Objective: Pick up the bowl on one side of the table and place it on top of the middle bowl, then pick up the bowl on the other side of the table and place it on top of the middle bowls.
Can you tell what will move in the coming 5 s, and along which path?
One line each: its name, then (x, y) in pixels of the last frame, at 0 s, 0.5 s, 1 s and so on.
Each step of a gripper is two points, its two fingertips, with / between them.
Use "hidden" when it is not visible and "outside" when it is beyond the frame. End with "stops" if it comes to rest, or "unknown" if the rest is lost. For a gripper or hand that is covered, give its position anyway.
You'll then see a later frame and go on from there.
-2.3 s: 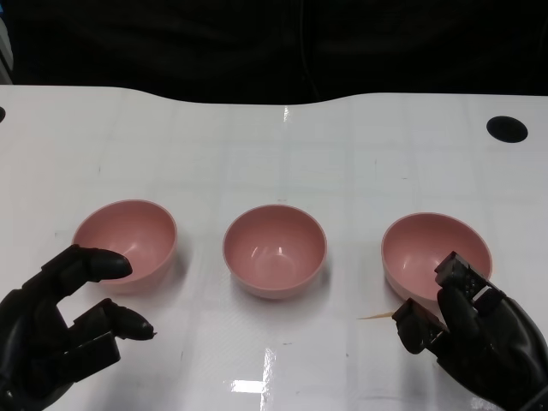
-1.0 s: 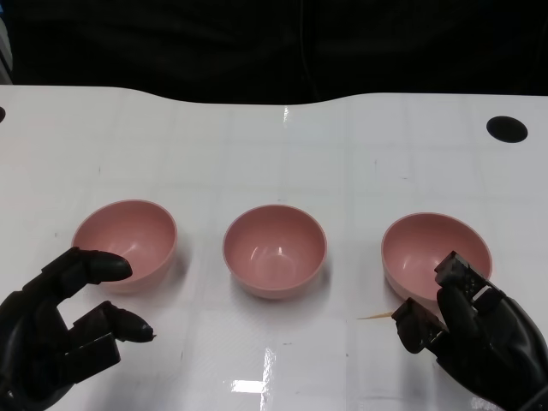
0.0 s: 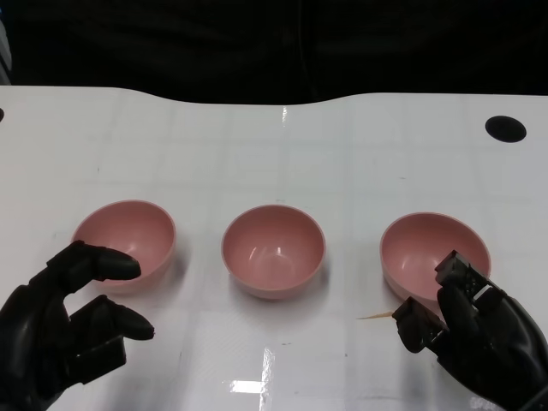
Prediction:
pink bowl: (125, 247) (125, 247) (125, 247) (125, 247) (125, 247) (125, 247) (124, 239) (125, 235) (127, 232) (130, 226) (136, 213)
left gripper: (152, 332)/(139, 271) (151, 326)/(150, 254) (145, 323)/(156, 245) (129, 322)/(145, 247) (134, 307)/(153, 237) (147, 297)/(165, 235) (146, 297)/(158, 243) (149, 297)/(158, 249) (143, 289)/(151, 253) (143, 279)/(148, 250) (149, 268)/(153, 238)

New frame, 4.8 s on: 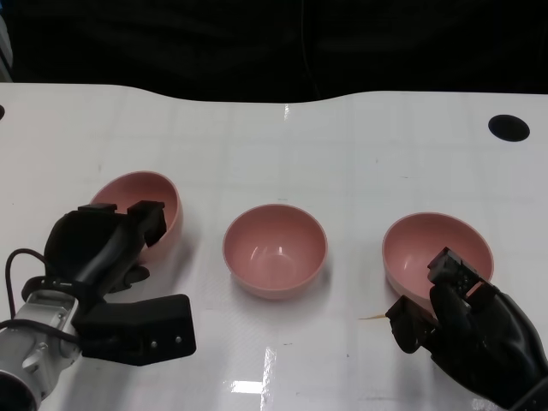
pink bowl: (134, 219) (146, 198) (184, 163) (214, 176) (231, 188) (248, 200) (263, 211) (266, 215) (270, 220) (274, 223) (278, 229)
left gripper: (147, 272)/(152, 243) (156, 255)/(161, 225) (180, 228)/(191, 194) (199, 242)/(214, 208) (211, 251)/(228, 218) (223, 259)/(243, 228) (234, 267)/(255, 237) (238, 270)/(259, 241) (242, 274)/(263, 245) (246, 276)/(268, 247) (252, 282)/(273, 253)
right gripper: (408, 351)/(434, 279) (409, 352)/(435, 280) (410, 352)/(437, 281) (409, 353)/(435, 281) (404, 352)/(431, 280) (399, 351)/(426, 280) (395, 350)/(423, 279) stops

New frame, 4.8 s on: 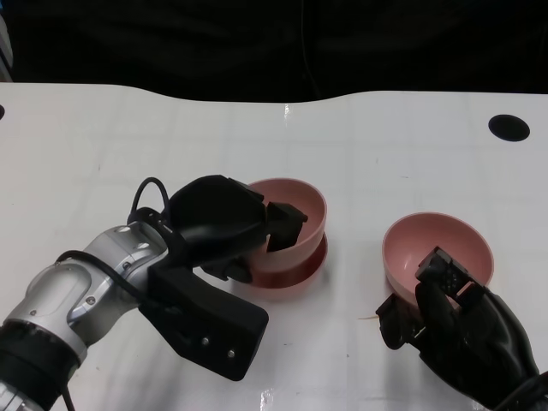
pink bowl: (277, 225) (281, 235) (276, 240) stops
left gripper: (251, 278)/(271, 249) (254, 288)/(276, 258) (250, 293)/(271, 263) (250, 298)/(276, 256) (256, 305)/(293, 231) (246, 317)/(284, 222) (204, 338)/(215, 259) (161, 359)/(146, 296) (135, 373)/(107, 313) (132, 377)/(113, 302) (128, 381)/(119, 292)
right gripper: (393, 348)/(422, 277) (393, 347)/(422, 277) (394, 347)/(423, 277) (395, 347)/(423, 278) (395, 349)/(423, 278) (396, 348)/(424, 278) (399, 345)/(428, 276) (402, 342)/(431, 274) (408, 342)/(428, 272) (419, 344)/(416, 270) (431, 346)/(405, 268)

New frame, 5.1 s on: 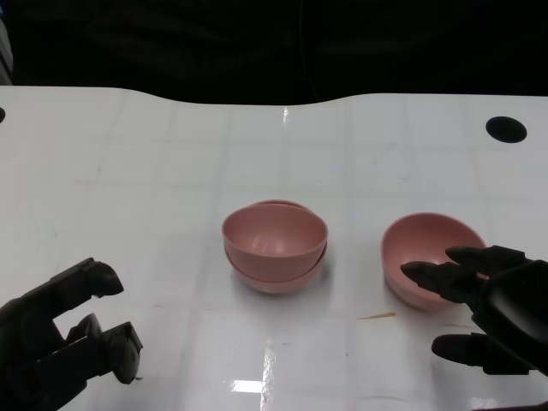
pink bowl: (436, 261) (436, 261) (436, 261) (436, 260) (437, 254) (438, 248) (434, 240) (422, 216) (408, 202) (361, 191) (320, 183)
left gripper: (128, 382)/(121, 289) (129, 382)/(120, 292) (131, 381)/(120, 295) (133, 381)/(119, 297) (135, 380)/(120, 297) (136, 380)/(121, 297) (137, 379)/(122, 297) (138, 377)/(123, 295) (139, 375)/(124, 295) (142, 373)/(126, 293) (145, 372)/(129, 291)
right gripper: (433, 346)/(402, 268) (431, 343)/(401, 267) (428, 341)/(399, 267) (425, 336)/(399, 266) (425, 321)/(405, 262) (424, 306)/(411, 259) (421, 293)/(413, 251) (415, 273)/(407, 229) (406, 261)/(394, 218) (372, 253)/(350, 214) (341, 247)/(312, 211)

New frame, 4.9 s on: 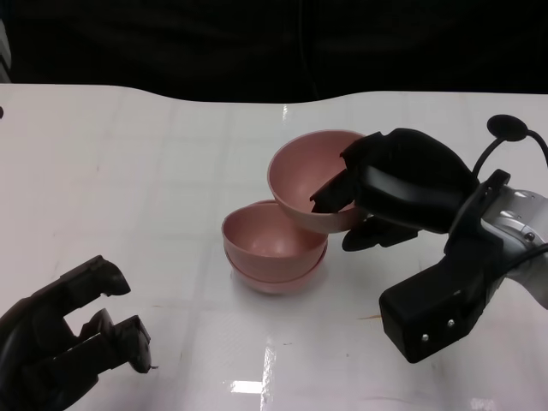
pink bowl: (323, 182) (309, 189) (295, 197) (283, 205) (282, 219) (285, 229) (281, 227) (277, 222) (277, 222) (278, 226) (278, 230)
left gripper: (145, 372)/(128, 291) (145, 373)/(129, 292) (145, 374)/(130, 292) (147, 373)/(132, 291) (149, 379)/(134, 297) (149, 382)/(134, 300) stops
right gripper: (344, 246)/(315, 210) (331, 252)/(301, 215) (317, 257)/(287, 221) (305, 264)/(275, 227) (301, 277)/(271, 242) (302, 286)/(272, 252) (298, 284)/(265, 251) (292, 278)/(259, 245) (292, 280)/(261, 243) (295, 300)/(253, 242) (298, 316)/(245, 238)

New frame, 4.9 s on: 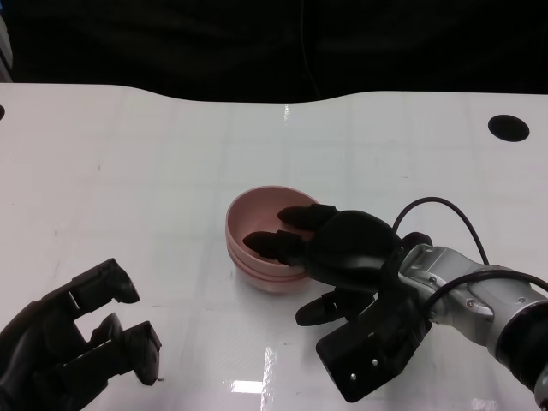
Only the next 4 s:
left gripper: (151, 384)/(138, 300) (151, 383)/(139, 299) (152, 380)/(139, 295) (151, 376)/(139, 291) (148, 375)/(136, 290) (140, 373)/(128, 289) (138, 366)/(122, 285) (138, 363)/(119, 285) (136, 365)/(117, 289)
right gripper: (297, 319)/(245, 241) (301, 306)/(246, 227) (312, 291)/(268, 193) (338, 261)/(313, 154) (345, 237)/(362, 163) (387, 317)/(406, 254) (411, 359)/(439, 296) (432, 375)/(462, 316) (431, 372)/(461, 314)

